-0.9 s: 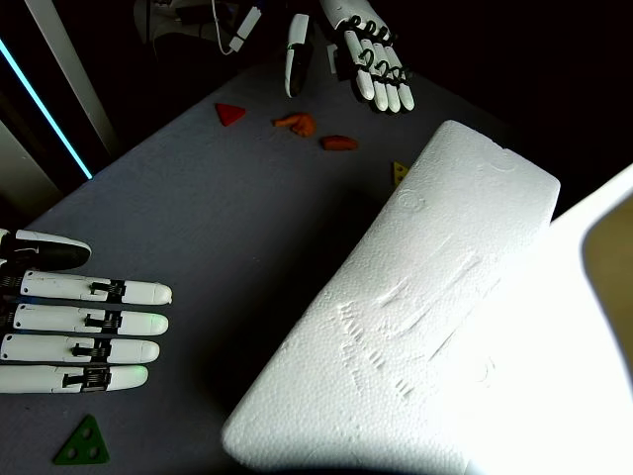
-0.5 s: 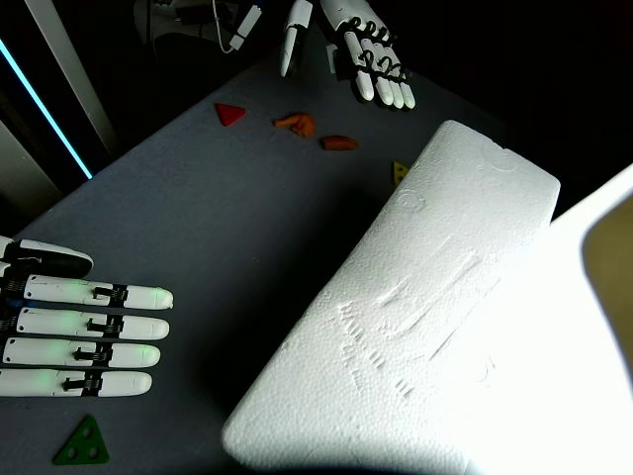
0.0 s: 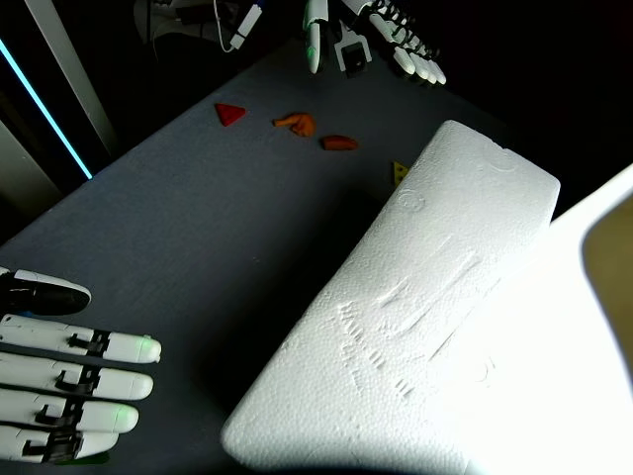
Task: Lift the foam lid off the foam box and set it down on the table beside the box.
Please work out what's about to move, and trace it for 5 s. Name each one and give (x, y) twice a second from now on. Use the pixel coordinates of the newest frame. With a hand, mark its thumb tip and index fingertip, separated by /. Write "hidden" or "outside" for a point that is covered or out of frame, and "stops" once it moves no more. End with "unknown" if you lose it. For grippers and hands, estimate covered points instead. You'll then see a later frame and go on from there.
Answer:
white foam lid: (413, 313) (413, 313) (413, 313) (416, 312) (414, 313) (413, 313) (413, 313) (413, 313) (412, 311) (417, 308) (425, 294)
left robot hand: (90, 297)/(160, 350) (101, 317)/(156, 423) (151, 372)/(218, 473) (195, 375)/(259, 473) (197, 389)/(261, 473) (198, 401)/(259, 473) (217, 390)/(275, 473) (227, 391)/(282, 473) (230, 401)/(280, 473) (232, 400)/(275, 473) (228, 373)/(273, 469)
right robot hand: (314, 72)/(412, 73) (354, 94)/(459, 81) (374, 115)/(483, 106) (384, 130)/(494, 125) (391, 140)/(502, 136) (398, 150)/(509, 148) (398, 155)/(514, 153) (402, 157)/(520, 155) (411, 154)/(525, 154) (417, 146)/(530, 147) (421, 129)/(538, 123)

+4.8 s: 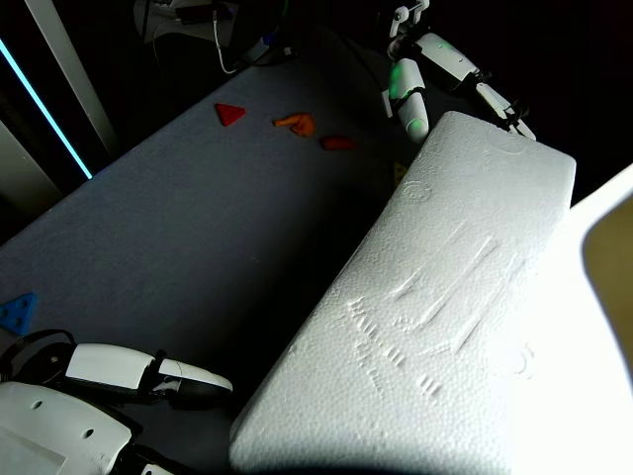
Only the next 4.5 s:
white foam lid: (427, 306) (422, 275) (396, 245) (356, 214) (315, 205) (273, 211) (245, 225) (238, 237) (238, 247) (238, 256)
left robot hand: (232, 389)/(272, 473) (220, 350)/(276, 461) (188, 317)/(248, 422) (141, 289)/(201, 367) (107, 263)/(160, 340) (74, 259)/(125, 328) (58, 261)/(109, 333) (59, 264)/(113, 341) (64, 268)/(119, 348) (69, 272)/(125, 355)
right robot hand: (420, 142)/(535, 142) (421, 109)/(544, 96) (407, 82)/(531, 60) (383, 60)/(505, 31) (352, 54)/(472, 36) (318, 61)/(430, 59) (293, 73)/(391, 88) (286, 81)/(377, 103) (287, 83)/(376, 106) (288, 84)/(376, 110)

